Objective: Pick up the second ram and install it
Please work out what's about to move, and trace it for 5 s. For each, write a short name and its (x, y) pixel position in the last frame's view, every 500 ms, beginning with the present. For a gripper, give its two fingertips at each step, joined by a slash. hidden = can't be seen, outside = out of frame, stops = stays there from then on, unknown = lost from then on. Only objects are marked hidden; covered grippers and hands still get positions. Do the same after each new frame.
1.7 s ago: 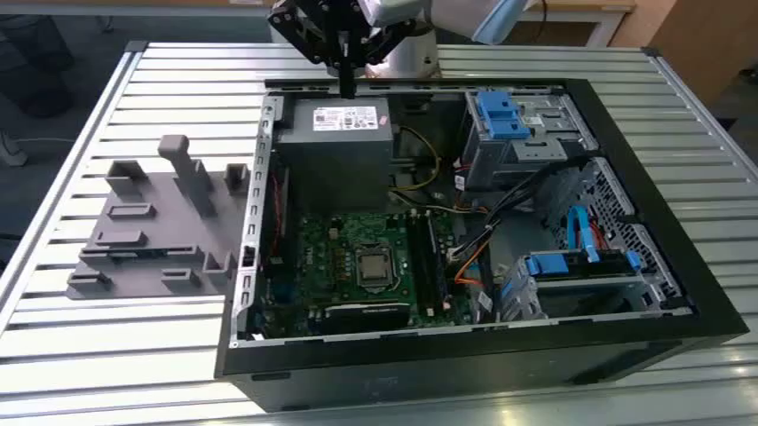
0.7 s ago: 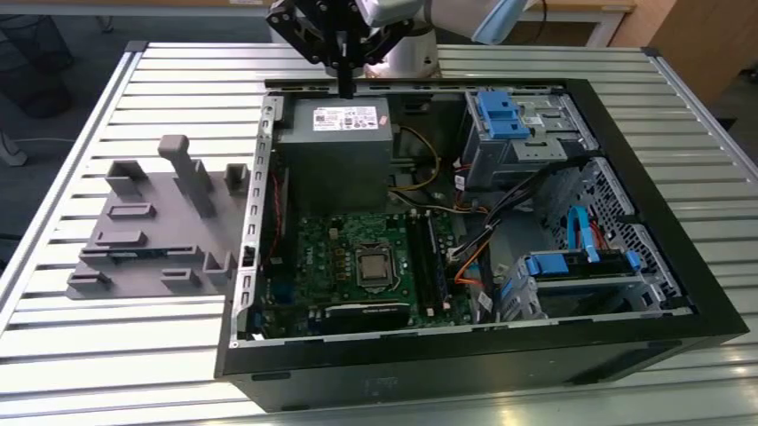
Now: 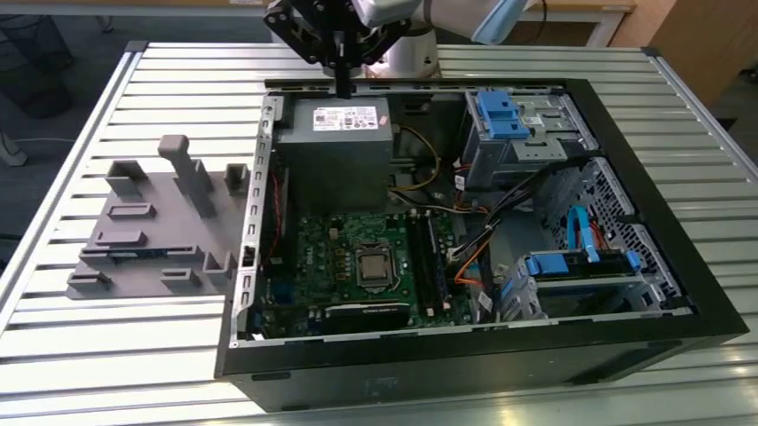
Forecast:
gripper: (345, 99)/(345, 99) (343, 99)/(343, 99) (342, 99)/(341, 99) (340, 99)/(339, 99) (337, 99)/(337, 99) (335, 99)/(335, 99) (333, 99)/(333, 99) stops

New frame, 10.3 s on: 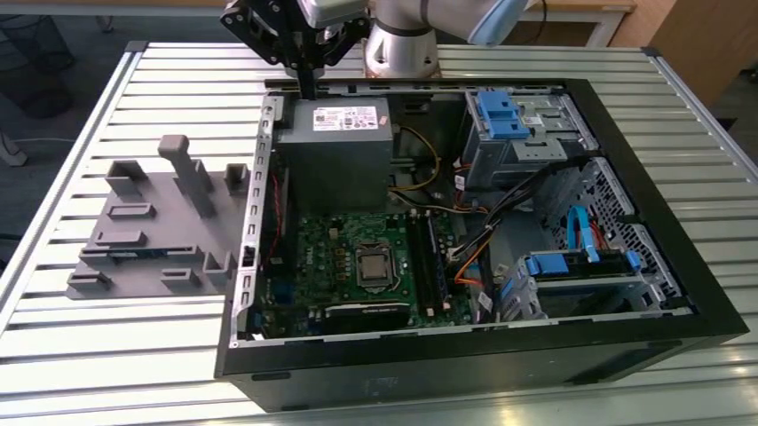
gripper: (312, 100)/(311, 100) (309, 100)/(308, 100) (304, 101)/(304, 101) (304, 101)/(303, 101) (302, 103)/(302, 103) (297, 103)/(296, 103) (293, 103)/(293, 103) (290, 103)/(289, 103) (287, 103)/(286, 103) stops

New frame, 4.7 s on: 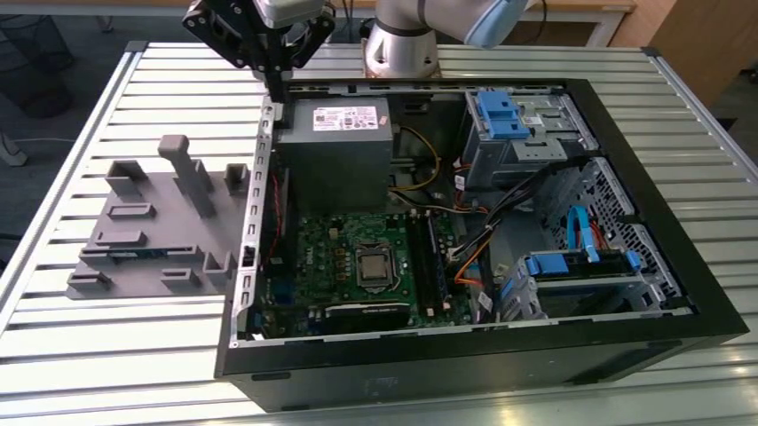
gripper: (283, 103)/(282, 103) (280, 103)/(279, 103) (277, 103)/(276, 103) (273, 103)/(272, 103) (269, 104)/(269, 104) (266, 104)/(265, 104) (263, 104)/(262, 104) (260, 104)/(259, 104) (257, 104)/(256, 104) (254, 104)/(253, 104) (250, 104)/(250, 104)

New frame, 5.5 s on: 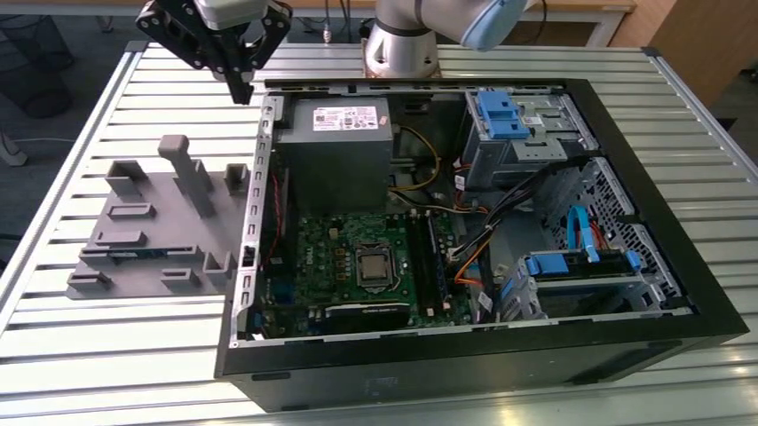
gripper: (246, 104)/(246, 104) (243, 104)/(242, 104) (240, 104)/(240, 104) (236, 103)/(235, 103) (230, 104)/(229, 104) (226, 104)/(226, 104) (223, 104)/(222, 104) (220, 104)/(220, 104) (218, 104)/(217, 104) stops

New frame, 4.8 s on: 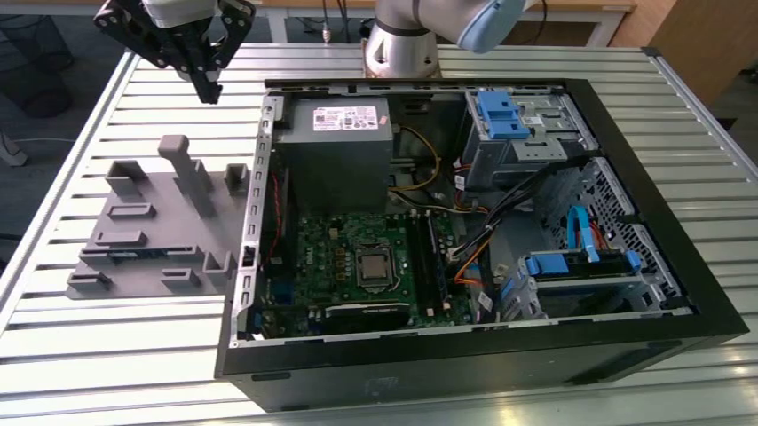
gripper: (215, 104)/(214, 104) (212, 104)/(212, 104) (209, 104)/(208, 104) (206, 104)/(205, 104) (202, 104)/(202, 104) (198, 104)/(198, 104) (195, 104)/(194, 104) (192, 104)/(191, 104) (188, 104)/(187, 104) (185, 104)/(184, 104) (182, 104)/(181, 104)

